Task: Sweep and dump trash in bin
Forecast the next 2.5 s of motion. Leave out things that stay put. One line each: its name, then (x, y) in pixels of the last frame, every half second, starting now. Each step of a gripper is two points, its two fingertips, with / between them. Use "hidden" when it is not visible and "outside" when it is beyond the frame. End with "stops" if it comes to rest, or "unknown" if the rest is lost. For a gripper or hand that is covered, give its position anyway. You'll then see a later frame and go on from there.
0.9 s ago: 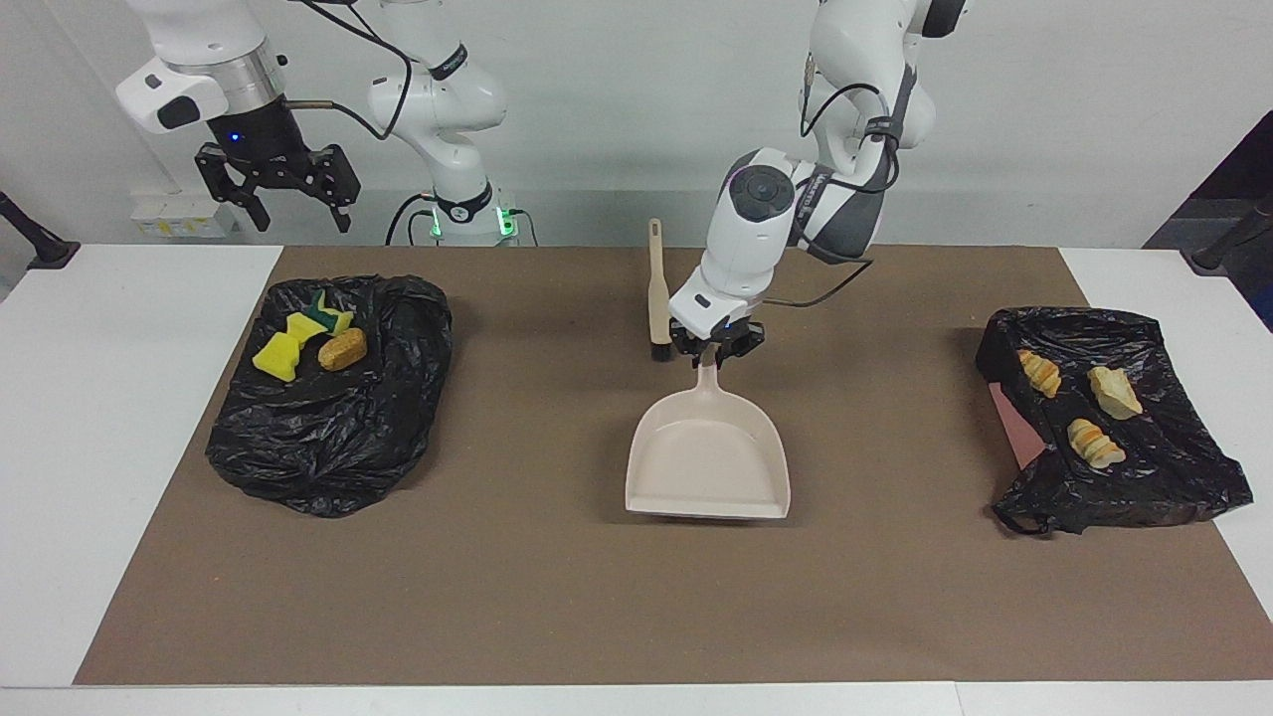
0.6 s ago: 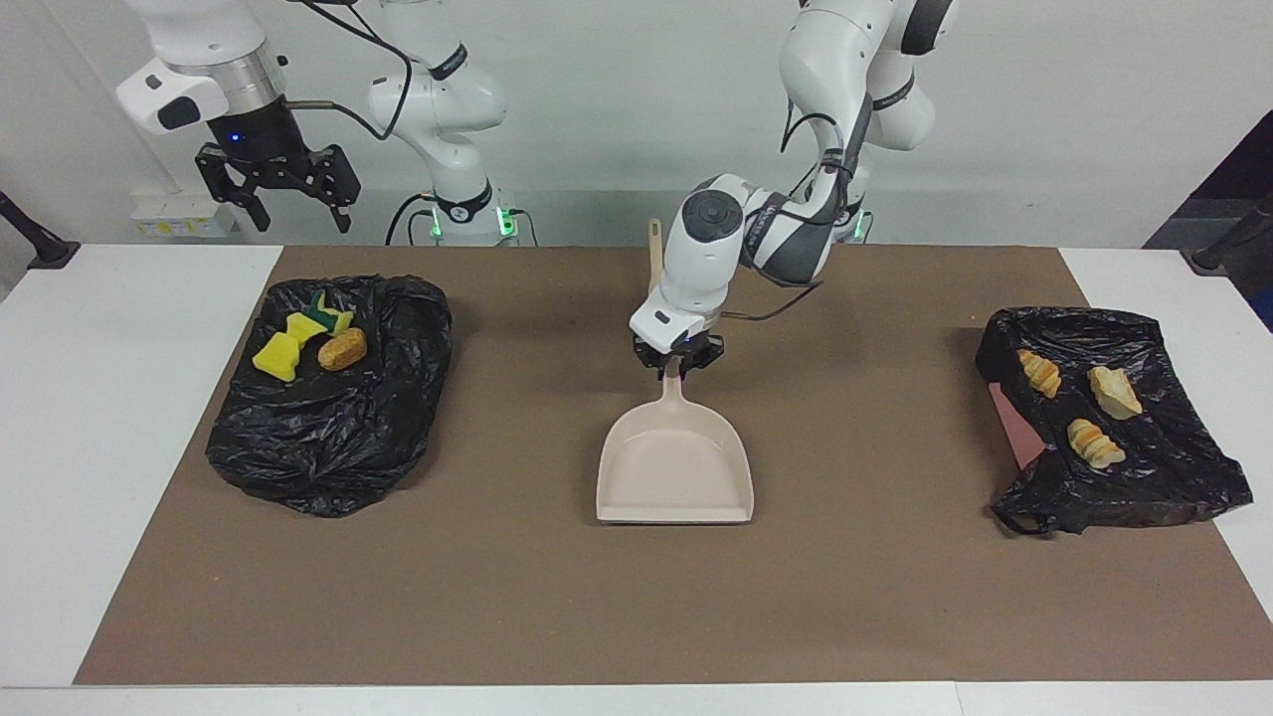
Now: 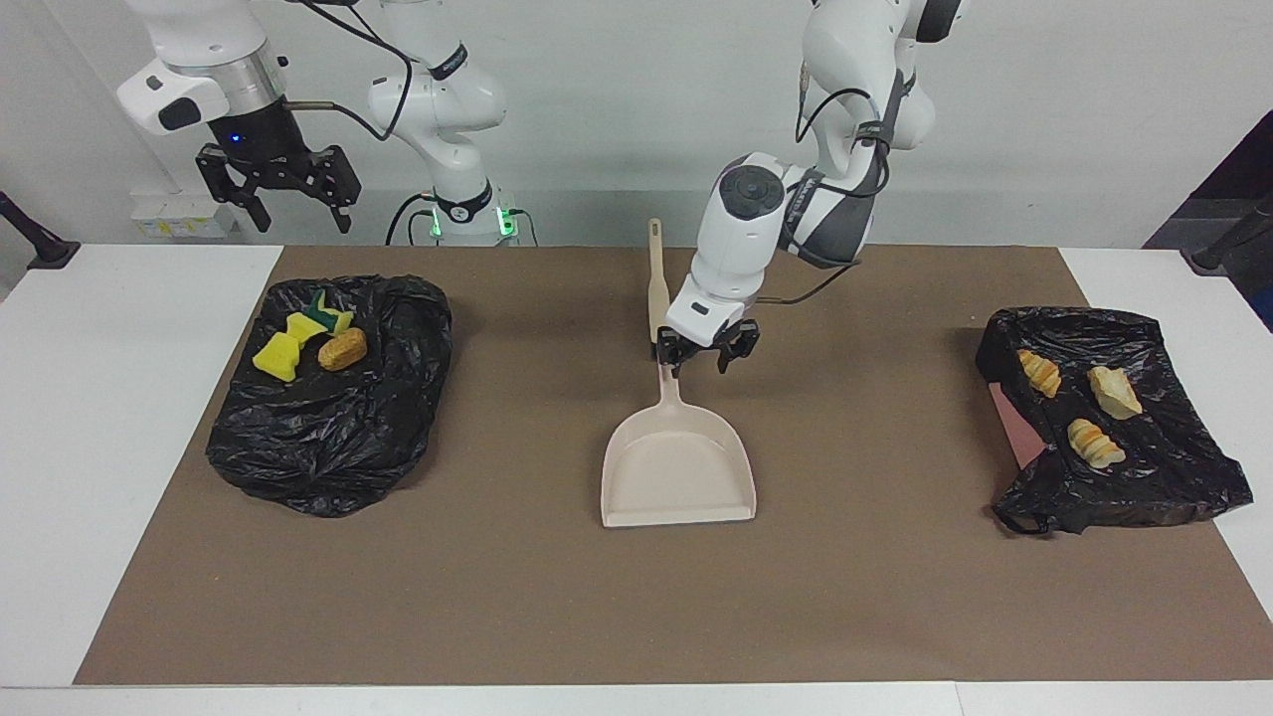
robot's left gripper: (678, 374)/(719, 370) (792, 349)/(853, 351) (913, 319)/(979, 324) (943, 274)/(1013, 279) (949, 262)/(1018, 268) (953, 262)/(1023, 269)

